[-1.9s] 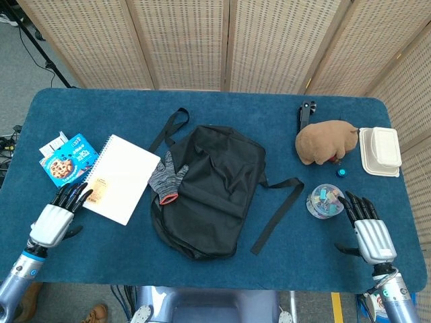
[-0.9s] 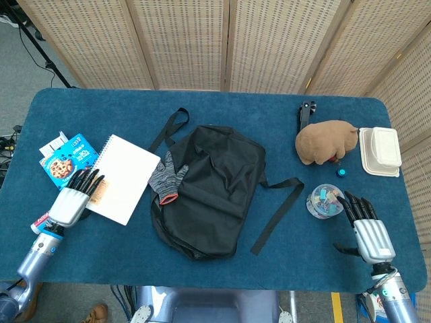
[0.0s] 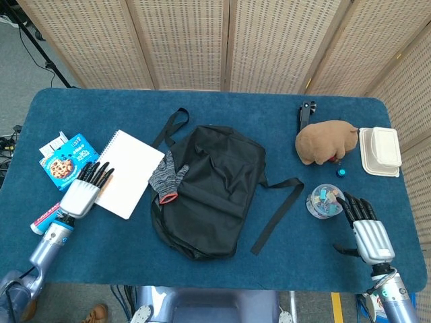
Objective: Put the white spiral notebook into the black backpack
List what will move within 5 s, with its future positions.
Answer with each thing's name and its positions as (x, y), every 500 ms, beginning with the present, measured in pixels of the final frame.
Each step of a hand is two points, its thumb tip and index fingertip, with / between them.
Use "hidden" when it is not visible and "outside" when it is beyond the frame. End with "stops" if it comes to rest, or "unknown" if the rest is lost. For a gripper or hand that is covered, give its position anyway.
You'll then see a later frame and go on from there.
white spiral notebook: (124, 174) (125, 169) (126, 162) (127, 154) (128, 149) (127, 147) (126, 147) (122, 147) (120, 148) (116, 149) (110, 149)
left robot hand: (104, 196)/(114, 169) (106, 186)/(114, 168) (108, 174)/(114, 164) (111, 159)/(118, 148) (113, 151)/(121, 141) (112, 149)/(119, 138) (110, 149)/(117, 138) (105, 148)/(112, 137) (103, 148)/(109, 138) (98, 150)/(104, 140) (88, 151)/(94, 140)
right robot hand: (333, 245)/(336, 198) (327, 248)/(328, 200) (316, 251)/(312, 204) (276, 253)/(265, 212) (241, 260)/(229, 223) (224, 264)/(211, 228) (217, 265)/(205, 229) (215, 257)/(204, 227) (217, 243)/(209, 227) (223, 230)/(217, 218) (239, 210)/(233, 197)

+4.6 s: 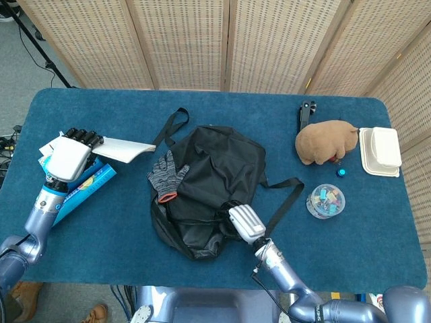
white spiral notebook: (115, 149) (109, 149) (115, 169) (129, 196) (145, 220) (166, 236) (184, 238) (195, 237) (202, 233) (205, 229) (207, 224)
black backpack: (207, 191) (209, 190) (215, 192) (218, 192) (218, 192) (218, 192) (218, 192) (219, 191) (220, 189) stops
gray knit glove with orange cuff: (167, 178) (166, 177) (174, 182) (177, 184) (177, 183) (177, 183) (177, 183) (178, 182) (177, 179) (176, 177) (176, 176)
left robot hand: (97, 150)/(103, 140) (86, 151)/(92, 141) (87, 171)/(95, 162) (99, 194)/(108, 188) (116, 215)/(125, 210) (138, 229)/(147, 225) (160, 232)/(171, 229) (177, 234)/(187, 234) (185, 233)/(195, 235) (189, 230)/(198, 232) (191, 227)/(201, 229)
right robot hand: (224, 227)/(218, 215) (242, 205)/(236, 192) (256, 193)/(250, 181) (259, 187)/(254, 177) (255, 187)/(250, 176) (251, 187)/(246, 177) (250, 187)/(245, 176) (247, 186)/(242, 176) (239, 188)/(234, 178) (233, 188)/(228, 178) (233, 186)/(227, 176)

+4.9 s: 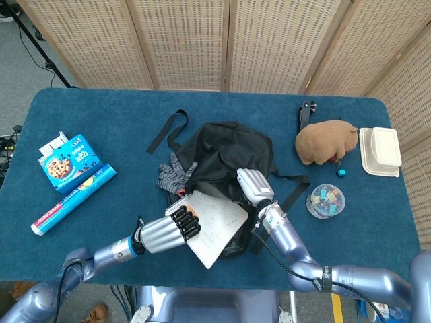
white spiral notebook: (207, 225) (209, 220) (211, 218) (213, 217) (215, 209) (216, 200) (217, 195) (218, 189) (216, 185) (214, 180) (216, 177)
black backpack: (220, 188) (220, 186) (221, 184) (221, 184) (222, 181) (224, 177) (224, 175) (224, 171) stops
gray knit glove with orange cuff: (176, 176) (176, 173) (175, 172) (174, 172) (173, 171) (171, 170) (170, 170) (167, 170) (164, 171) (161, 173) (160, 173)
left robot hand: (191, 227)/(200, 229) (193, 225)/(203, 226) (195, 224)/(204, 225) (197, 222)/(206, 223) (200, 214)/(210, 215) (203, 205)/(212, 204) (204, 201)/(213, 200) (205, 196)/(213, 194) (202, 195)/(209, 193) (201, 192)/(208, 188) (205, 188)/(212, 185)
right robot hand: (232, 186)/(227, 176) (234, 184)/(228, 174) (236, 178)/(230, 168) (237, 174)/(232, 163) (236, 177)/(230, 166) (236, 179)/(230, 168) (236, 180)/(231, 170) (237, 180)/(232, 170) (241, 177)/(236, 167) stops

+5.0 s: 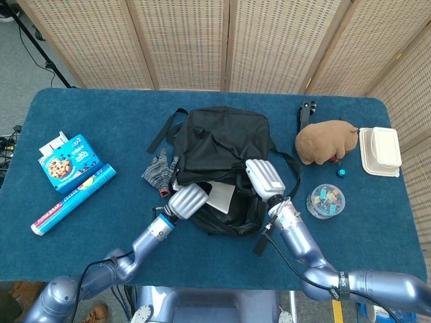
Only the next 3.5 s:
left robot hand: (205, 188)/(212, 185) (209, 190)/(216, 187) (209, 189)/(216, 185) (212, 199)/(226, 187) (201, 211)/(216, 199) (171, 199)/(186, 182) (134, 189)/(142, 156) (112, 184)/(114, 141)
right robot hand: (240, 177)/(234, 167) (239, 176)/(234, 166) (244, 174)/(239, 164) (248, 171)/(243, 161) (258, 171)/(253, 161) (254, 189)/(247, 177) (270, 210)/(261, 178) (284, 222)/(273, 175)

